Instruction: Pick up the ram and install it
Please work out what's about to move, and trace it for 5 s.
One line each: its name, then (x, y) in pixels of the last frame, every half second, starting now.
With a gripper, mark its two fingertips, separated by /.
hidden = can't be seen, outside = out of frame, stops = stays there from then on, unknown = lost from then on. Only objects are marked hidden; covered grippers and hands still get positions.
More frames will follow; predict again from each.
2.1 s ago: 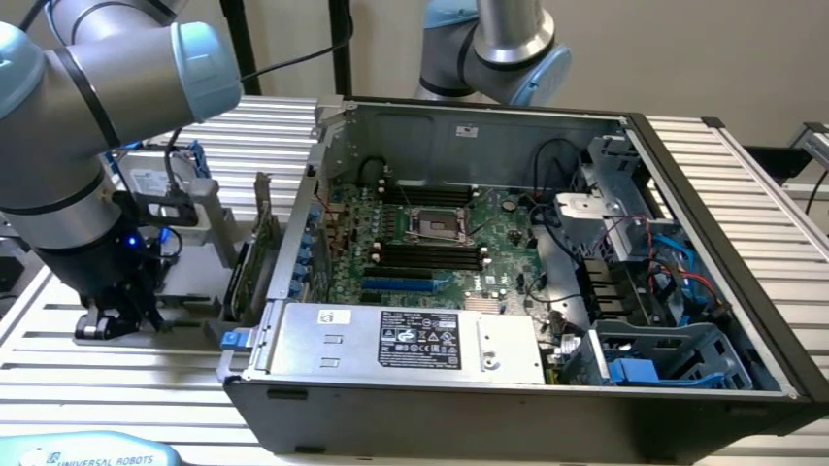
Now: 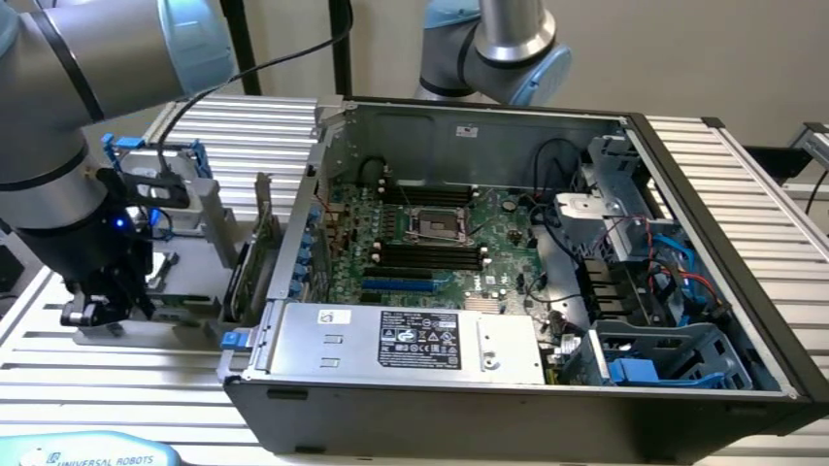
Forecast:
green RAM stick: (139, 312) (128, 301) (117, 290) (106, 278) (96, 264) (94, 250) (94, 237) (98, 225) (108, 214) (126, 206) (146, 200)
gripper: (142, 314)/(141, 317) (136, 304)/(135, 307) (128, 292)/(127, 295) (120, 280)/(119, 283) (113, 267)/(111, 270) (109, 252)/(107, 256) (109, 238)/(107, 241) (110, 223)/(108, 226) (119, 210)/(117, 213) (139, 203)/(137, 206) (161, 197)/(160, 200)

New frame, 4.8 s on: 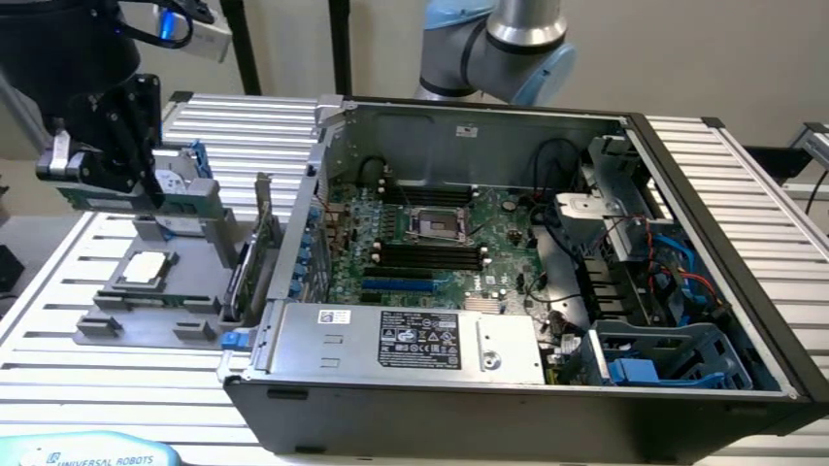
green RAM stick: (137, 202) (160, 198) (183, 195) (207, 192) (231, 189) (256, 187) (280, 185) (306, 183) (330, 181) (351, 176) (369, 170)
gripper: (152, 199)/(150, 203) (175, 195)/(174, 198) (198, 191)/(197, 194) (222, 189)/(221, 191) (246, 187)/(245, 190) (271, 185)/(270, 187) (295, 182)/(295, 185) (319, 180)/(319, 183) (343, 178)/(342, 180) (363, 174)/(363, 176) (381, 168)/(380, 171)

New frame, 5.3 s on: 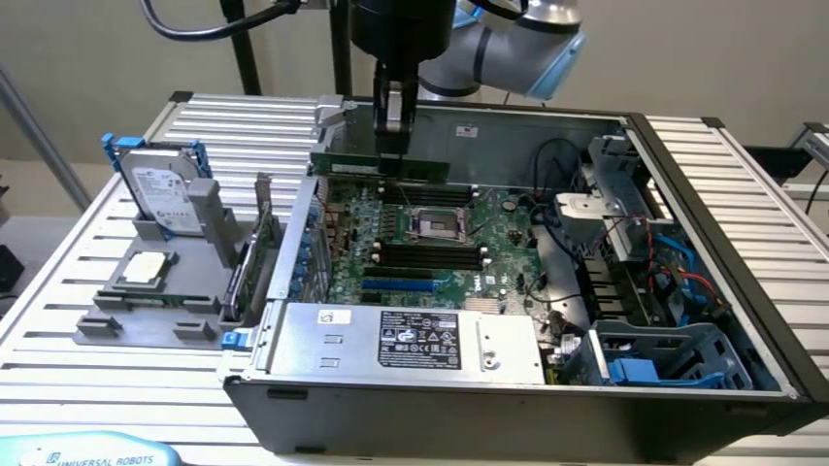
green RAM stick: (380, 167) (396, 163) (410, 161) (418, 161) (426, 162) (433, 162) (441, 163) (443, 163) (443, 163) (443, 164) (442, 171)
gripper: (390, 165)/(390, 167) (405, 159)/(405, 162) (419, 158)/(420, 160) (433, 159)/(433, 161) (444, 160)/(444, 162) (450, 161)/(450, 163) (450, 161)/(450, 163) (450, 161)/(450, 163) (450, 161)/(450, 163) (450, 162)/(450, 164) (449, 168)/(449, 170)

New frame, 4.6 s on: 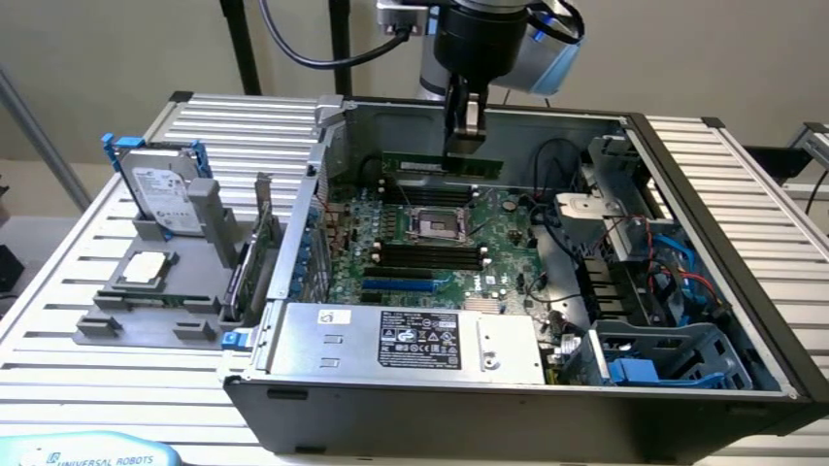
green RAM stick: (443, 166) (442, 172) (440, 179) (439, 187) (438, 195) (438, 203) (437, 209) (436, 215) (435, 220) (434, 226) (434, 232)
gripper: (450, 163)/(450, 165) (449, 170)/(449, 172) (448, 177)/(448, 179) (447, 185)/(447, 187) (446, 193)/(447, 195) (446, 202)/(446, 204) (444, 208)/(445, 210) (443, 214)/(444, 216) (443, 219)/(443, 221) (442, 224)/(442, 227) (441, 229)/(441, 232)

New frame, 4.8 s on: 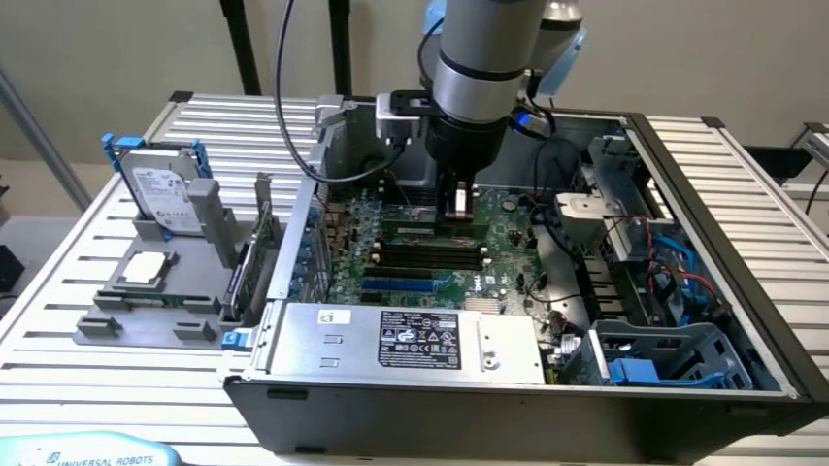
green RAM stick: (434, 229) (433, 236) (432, 241) (431, 246) (431, 248) stops
gripper: (441, 227)/(441, 230) (440, 232)/(441, 235) (440, 237)/(440, 240) (439, 242)/(439, 245) (439, 246)/(439, 248) stops

